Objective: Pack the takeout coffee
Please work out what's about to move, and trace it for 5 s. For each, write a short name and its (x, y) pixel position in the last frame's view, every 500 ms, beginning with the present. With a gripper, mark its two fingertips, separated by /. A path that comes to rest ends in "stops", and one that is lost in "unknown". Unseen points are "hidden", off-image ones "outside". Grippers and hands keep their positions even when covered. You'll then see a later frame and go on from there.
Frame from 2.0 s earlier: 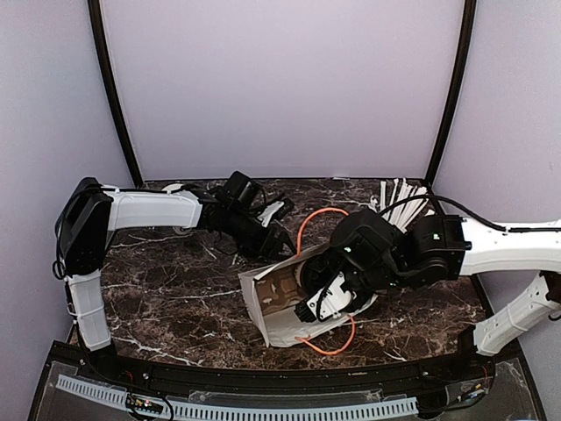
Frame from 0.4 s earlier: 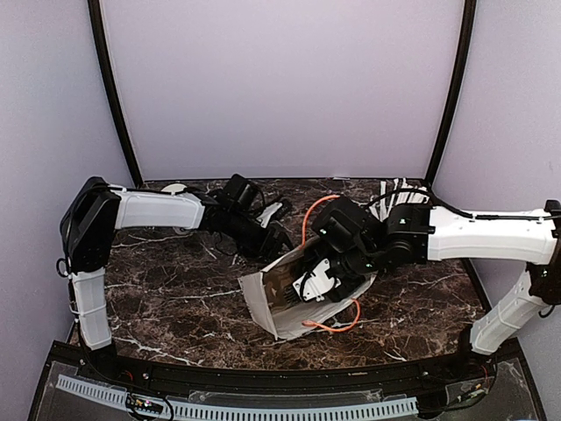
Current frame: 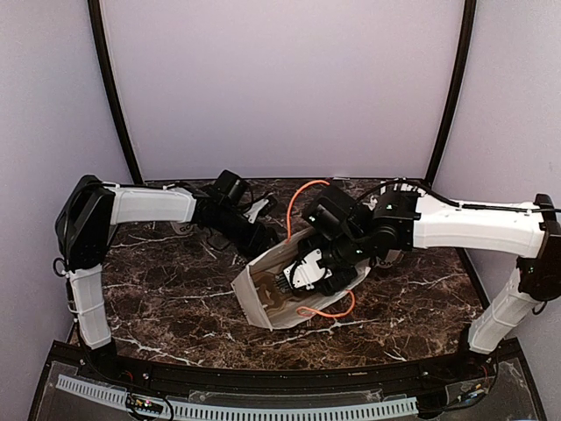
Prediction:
white paper bag with orange handles: (298, 280) (291, 272) (287, 272) (287, 277) (284, 275) (283, 275) (282, 270) (280, 270) (280, 273) (286, 276) (297, 282)
coffee cup with black lid: (307, 276) (304, 274) (302, 276) (301, 282) (296, 282) (295, 281) (295, 274) (296, 269) (294, 263) (299, 266) (309, 273)
brown cardboard cup carrier: (285, 287) (282, 287) (280, 288) hidden hidden hidden (277, 289) (276, 288) (274, 282) (279, 284) (288, 291)
robot's left gripper: (264, 246)/(281, 251) (254, 235)/(271, 239) (256, 241)/(272, 244) (255, 244)/(272, 247) (253, 248)/(269, 251) (247, 241)/(265, 246) (240, 234)/(258, 240) (235, 225)/(253, 233) (227, 210)/(246, 219) (218, 198)/(238, 208) (221, 202)/(240, 213)
robot's right gripper: (316, 285)/(303, 256) (309, 280)/(297, 251) (312, 289)/(300, 263) (310, 293)/(302, 267) (309, 294)/(300, 267) (306, 292)/(298, 265) (303, 283)/(296, 255) (300, 280)/(292, 248) (296, 271)/(287, 237) (293, 261)/(285, 228) (316, 281)/(304, 248)

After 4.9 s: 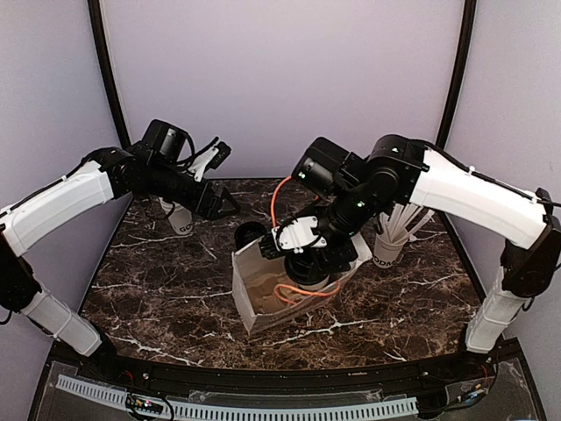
white paper bag with orange handles: (294, 280) (317, 295) (329, 303) (321, 304) (316, 304) (296, 292) (284, 280) (282, 269) (256, 267) (231, 271) (225, 273)
coffee cup with black lid: (307, 271) (324, 289) (324, 289) (322, 289) (318, 287) (305, 283) (299, 280) (300, 260) (289, 223) (279, 201) (274, 206)
brown cardboard cup carrier: (285, 289) (310, 303) (313, 303) (309, 303) (305, 301) (288, 296) (277, 293) (276, 274) (253, 243) (234, 225) (231, 229)
robot's left gripper: (219, 200)/(239, 210) (255, 234)/(273, 240) (279, 243)/(295, 251) (281, 239)/(297, 247) (271, 220)/(291, 228) (258, 207)/(271, 227) (252, 229)/(273, 249) (250, 194)/(270, 210) (237, 166)/(255, 181) (217, 183)/(240, 195) (208, 171)/(231, 183)
robot's right gripper: (310, 278)/(299, 245) (333, 299)/(318, 267) (340, 302)/(325, 271) (334, 305)/(321, 274) (331, 305)/(318, 273) (310, 298)/(299, 265) (303, 289)/(294, 258) (299, 257)/(293, 224) (295, 237)/(292, 202) (291, 213)/(286, 171) (282, 210)/(279, 170)

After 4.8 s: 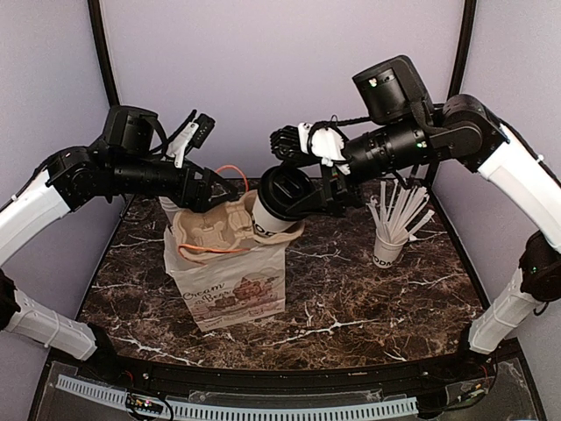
coffee cup with black lid: (280, 202) (268, 210) (257, 219) (249, 226) (251, 229) (253, 233) (255, 235) (256, 234) (259, 232) (258, 241) (254, 262)
brown cardboard cup carrier: (235, 226) (227, 232) (218, 238) (212, 244) (214, 246) (215, 249) (217, 251) (220, 251) (225, 250) (227, 258) hidden
robot's left gripper: (214, 180)/(237, 192) (181, 140)/(206, 151) (152, 133)/(180, 142) (143, 139)/(172, 148) (151, 152)/(182, 165) (169, 197)/(186, 216) (168, 235)/(175, 255) (188, 242)/(188, 242) (201, 261)/(201, 262) (214, 232)/(214, 233) (220, 236)/(220, 238)
robot's right gripper: (288, 210)/(284, 169) (274, 201)/(271, 161) (255, 206)/(253, 166) (254, 238)/(250, 200) (259, 245)/(256, 209) (257, 242)/(256, 207) (258, 242)/(257, 207) (258, 241)/(258, 206) (264, 233)/(266, 198) (261, 248)/(261, 215) (255, 272)/(253, 242)

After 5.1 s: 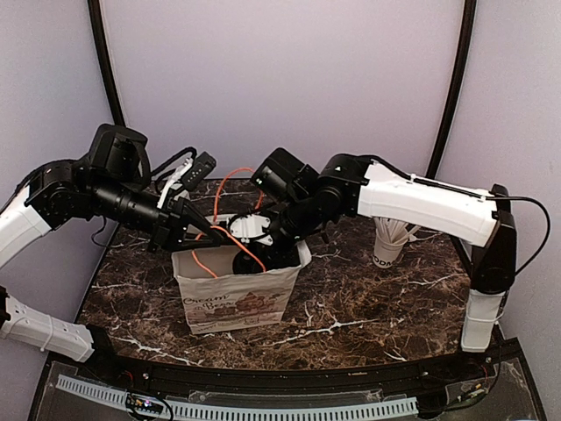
coffee cup with black lid: (252, 267) (250, 279) (253, 280) (262, 285) stops
paper cup of wrapped straws: (388, 248) (388, 248) (388, 248) (388, 248) (388, 248) (388, 248) (388, 248) (388, 248) (386, 252) (381, 261) (378, 254)
white wrapped straw: (403, 224) (403, 224) (403, 224) (403, 224) (403, 224) (403, 224) (403, 224) (403, 226) (400, 232) (396, 235) (400, 202)
robot's left gripper: (221, 239)/(221, 241) (217, 247)/(217, 250) (211, 248)/(212, 250) (213, 247)/(213, 251) (200, 217)/(203, 238) (153, 153)/(179, 167) (146, 150)/(177, 154) (151, 149)/(180, 152) (149, 150)/(177, 153) (155, 156)/(183, 161) (165, 155)/(194, 161)
robot's right gripper: (254, 278)/(252, 248) (253, 291)/(251, 263) (252, 297)/(249, 258) (246, 287)/(242, 245) (247, 255)/(241, 201) (312, 178)/(321, 140) (397, 208)/(404, 186) (403, 239)/(405, 215) (409, 245)/(409, 229) (408, 221)/(408, 220) (421, 183)/(421, 183)

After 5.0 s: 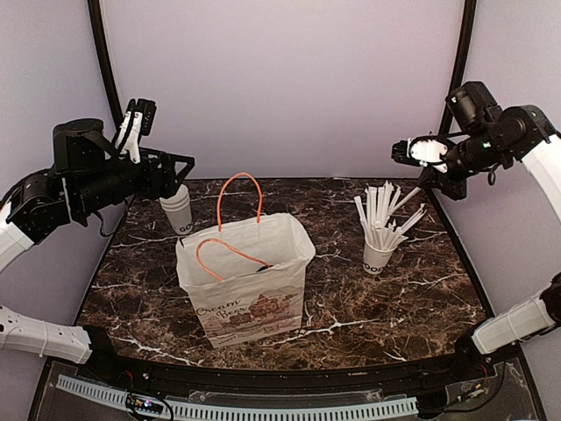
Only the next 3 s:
white wrapped straw: (399, 205) (419, 144) (364, 170) (301, 212) (235, 258) (250, 274) (251, 275)
robot's left gripper: (164, 155)/(193, 161) (166, 154)/(194, 161) (144, 149)/(172, 154) (142, 156)/(172, 162) (146, 170)/(177, 178) (144, 170)/(178, 178) (126, 179)/(158, 180)
robot's right gripper: (420, 185)/(420, 185) (441, 134)/(441, 134) (396, 145)/(396, 145) (360, 189)/(360, 189) (249, 230)/(240, 193) (337, 169)/(337, 131) (423, 148)/(444, 129)

